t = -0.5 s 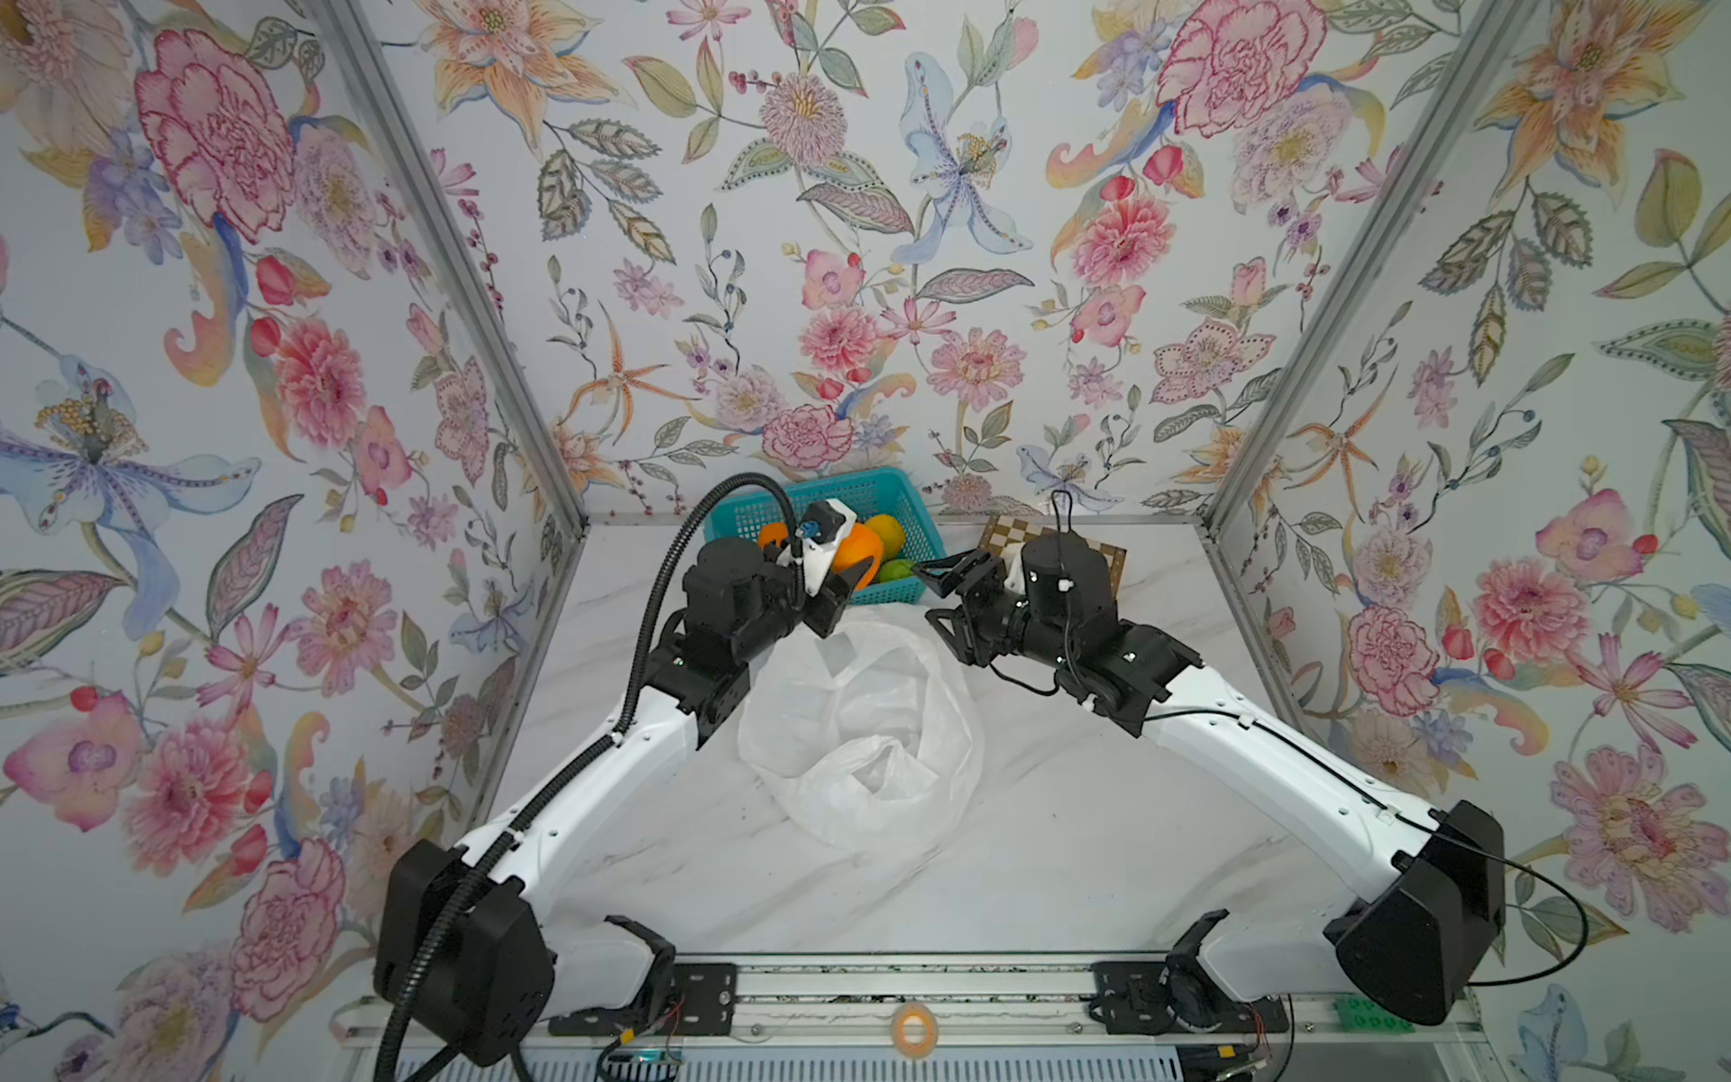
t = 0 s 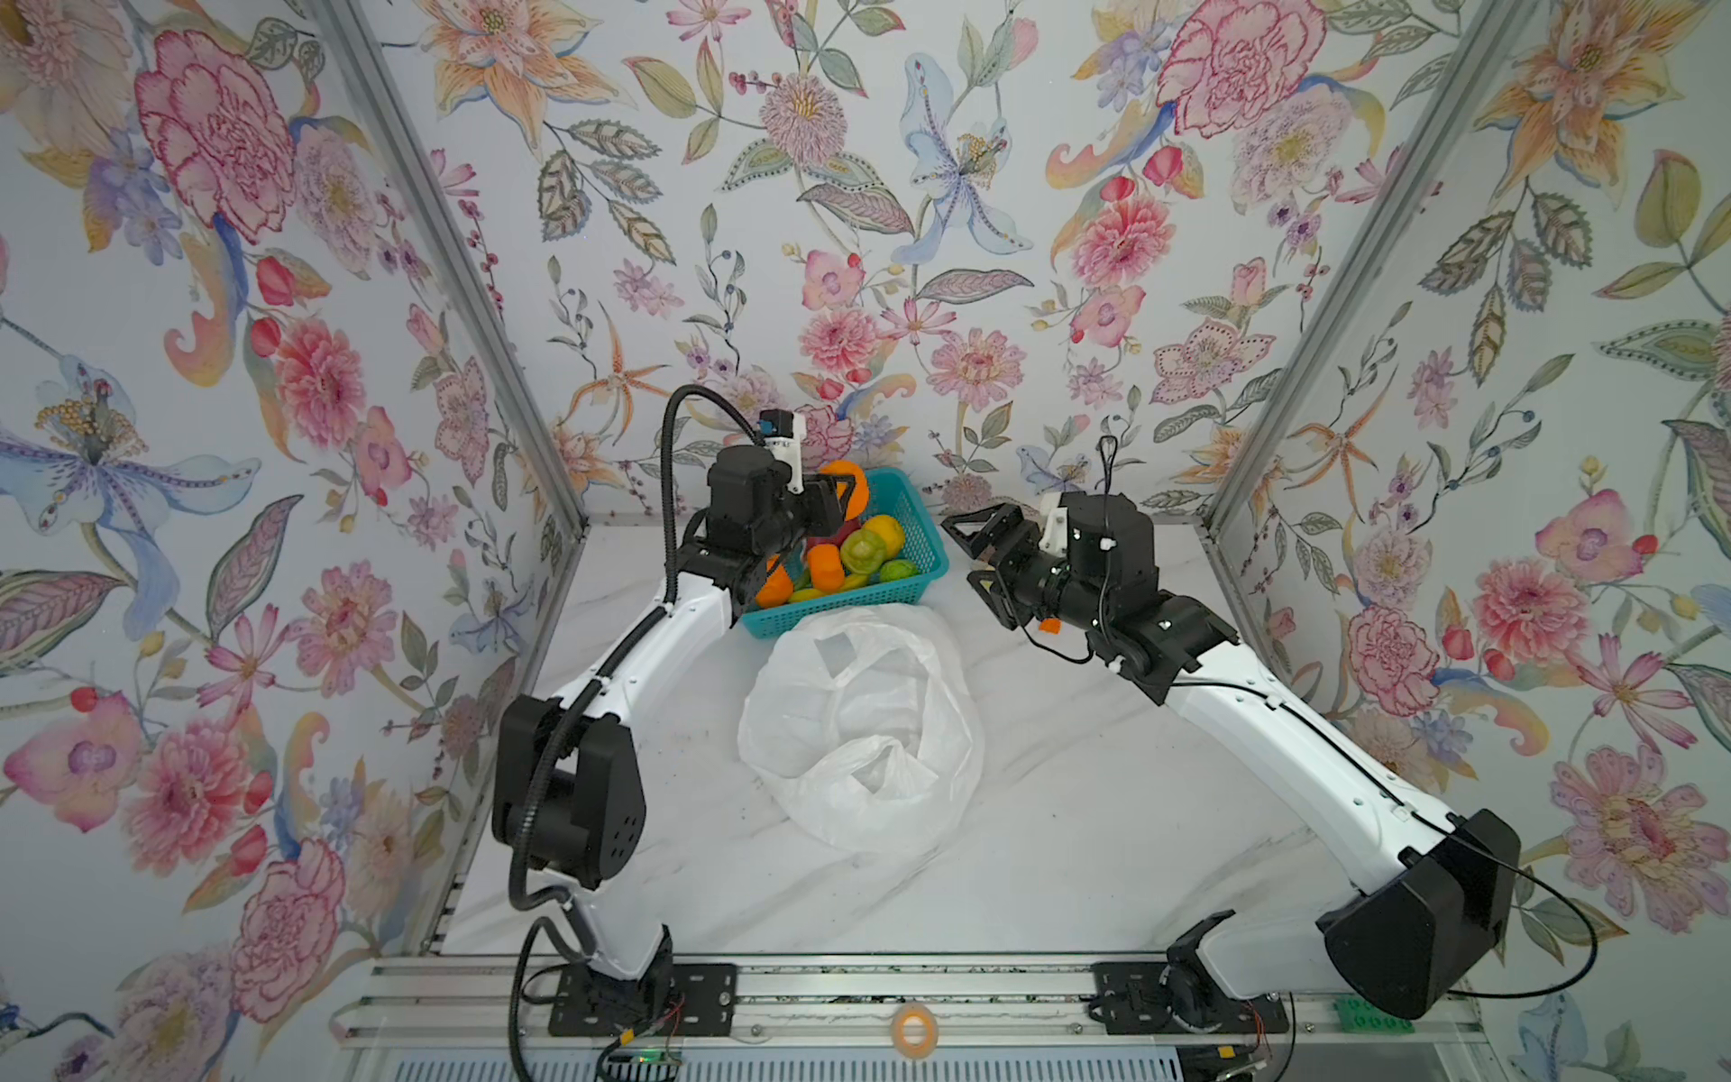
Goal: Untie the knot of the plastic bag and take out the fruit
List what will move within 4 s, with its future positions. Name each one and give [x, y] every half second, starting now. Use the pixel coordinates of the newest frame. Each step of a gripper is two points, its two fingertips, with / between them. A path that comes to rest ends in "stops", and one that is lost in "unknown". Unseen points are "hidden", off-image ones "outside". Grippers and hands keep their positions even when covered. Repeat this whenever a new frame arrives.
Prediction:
orange fruit: [844, 490] [821, 507] [797, 524] [779, 538] stops
robot's left gripper: [826, 479]/[853, 479] [811, 502]/[835, 493] [758, 539]/[779, 526] [768, 557]/[799, 537] [749, 553]/[797, 528] [676, 564]/[741, 545] [621, 688]/[693, 670] [621, 685]/[692, 673] [631, 666]/[698, 661]
robot's right gripper: [947, 522]/[970, 573] [972, 519]/[996, 577] [965, 515]/[990, 572] [956, 506]/[981, 563] [962, 503]/[994, 554] [1073, 590]/[1123, 628] [1141, 685]/[1203, 708] [1117, 676]/[1180, 687] [1137, 662]/[1203, 678]

